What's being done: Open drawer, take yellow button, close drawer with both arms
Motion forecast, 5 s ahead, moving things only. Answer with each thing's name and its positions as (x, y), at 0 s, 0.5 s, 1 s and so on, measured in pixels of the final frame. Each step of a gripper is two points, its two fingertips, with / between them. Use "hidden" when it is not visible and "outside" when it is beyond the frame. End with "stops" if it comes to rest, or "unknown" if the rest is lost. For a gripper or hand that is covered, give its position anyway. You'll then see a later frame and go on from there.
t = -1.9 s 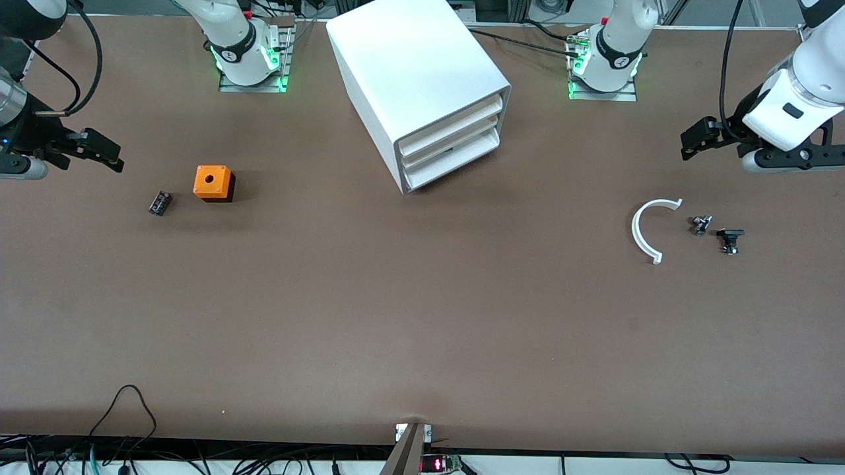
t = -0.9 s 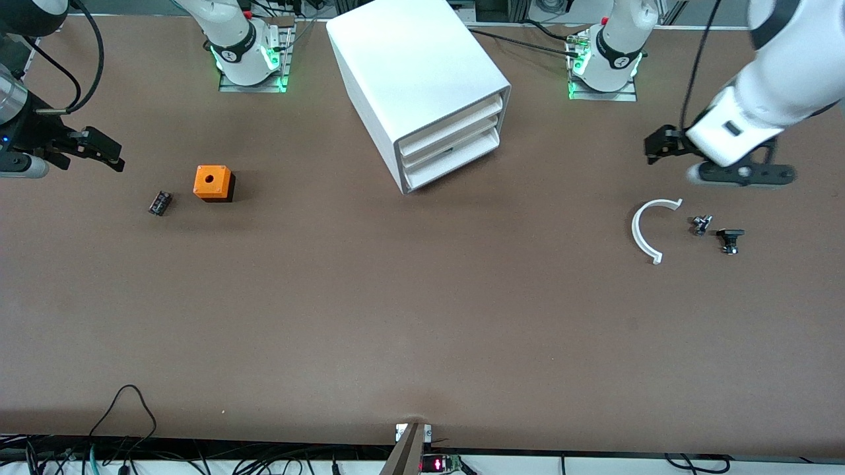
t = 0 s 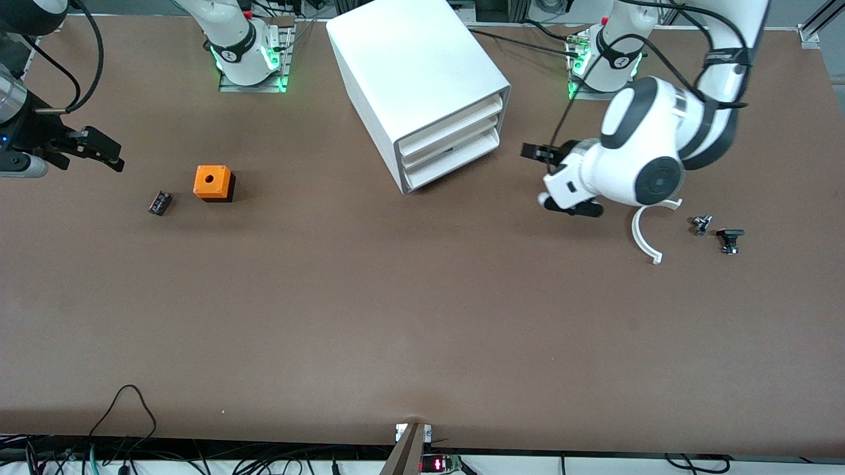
white top drawer: (424, 71) (424, 71) (424, 71) (424, 71) (424, 71) (427, 77) (443, 107) (461, 142) (465, 149) stops
robot's left gripper: (526, 149)/(562, 156) (477, 119)/(509, 127) (463, 113)/(495, 122) (461, 117)/(487, 129) (464, 118)/(475, 124) (467, 123)/(478, 129) (490, 169)/(499, 174) (508, 194)/(520, 199) (509, 196)/(541, 212) (579, 195)/(619, 213) (679, 151)/(730, 164)
robot's right gripper: (69, 165)/(119, 167) (68, 165)/(118, 168) (79, 171)/(128, 172) (93, 177)/(142, 177) (120, 180)/(168, 176) (136, 194)/(183, 186) (150, 208)/(196, 196) (226, 217)/(267, 190) (345, 217)/(366, 176) (418, 199)/(423, 157) (445, 194)/(446, 154)

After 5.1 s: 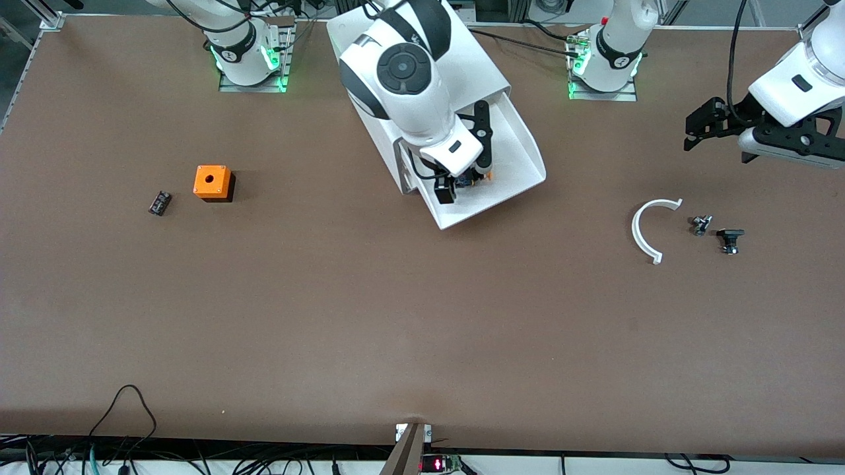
yellow button with black body: (473, 175) (473, 175) (473, 175) (473, 175) (473, 175) (473, 175) (389, 235) (300, 265) (268, 263) (239, 260) (219, 256)
robot's left gripper: (687, 147)/(740, 159) (687, 156)/(739, 166) (689, 157)/(741, 166) (689, 158)/(741, 167) (689, 159)/(741, 167) (690, 163)/(742, 172) (691, 165)/(743, 174) (691, 167)/(744, 176) (697, 175)/(749, 183) (685, 180)/(737, 189) (611, 222)/(657, 223)
robot's right gripper: (449, 197)/(449, 158) (459, 193)/(456, 156) (460, 193)/(456, 157) (459, 190)/(457, 170) (463, 185)/(461, 169) (457, 188)/(459, 172) (367, 240)/(378, 223) (276, 257)/(293, 247) (247, 242)/(264, 238) (220, 248)/(236, 244) (205, 239)/(220, 235)

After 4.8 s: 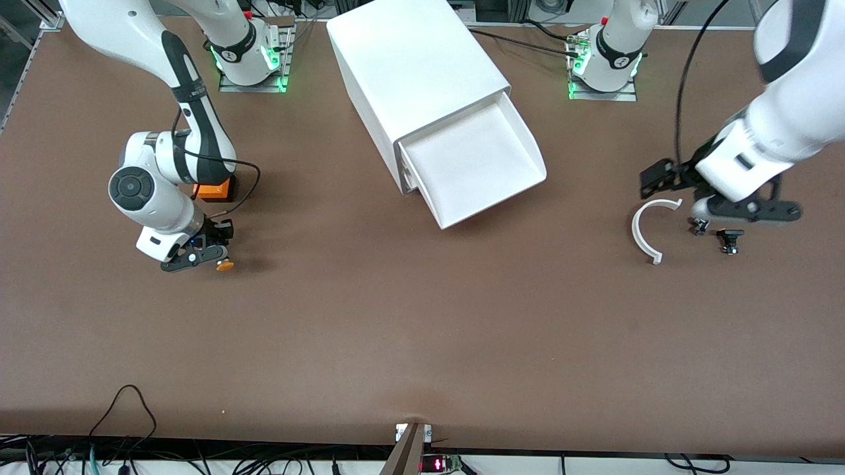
white top drawer: (465, 149) (465, 149) (465, 149) (459, 137) (438, 99) (424, 72) stops
robot's left gripper: (641, 197)/(690, 200) (561, 248)/(603, 245) (521, 244)/(558, 236) (482, 214)/(517, 204) (454, 168)/(488, 157) (442, 143)/(476, 130) (443, 142)/(477, 129) (496, 202)/(527, 183) (580, 216)/(618, 201) (675, 184)/(719, 171) (675, 178)/(721, 166)
robot's right gripper: (207, 245)/(223, 241) (197, 234)/(213, 231) (182, 236)/(218, 229) (175, 231)/(215, 223) (166, 206)/(211, 198) (151, 192)/(202, 189) (42, 170)/(97, 179) (37, 156)/(92, 162) (48, 157)/(100, 160) (55, 150)/(106, 153) (52, 150)/(103, 153)

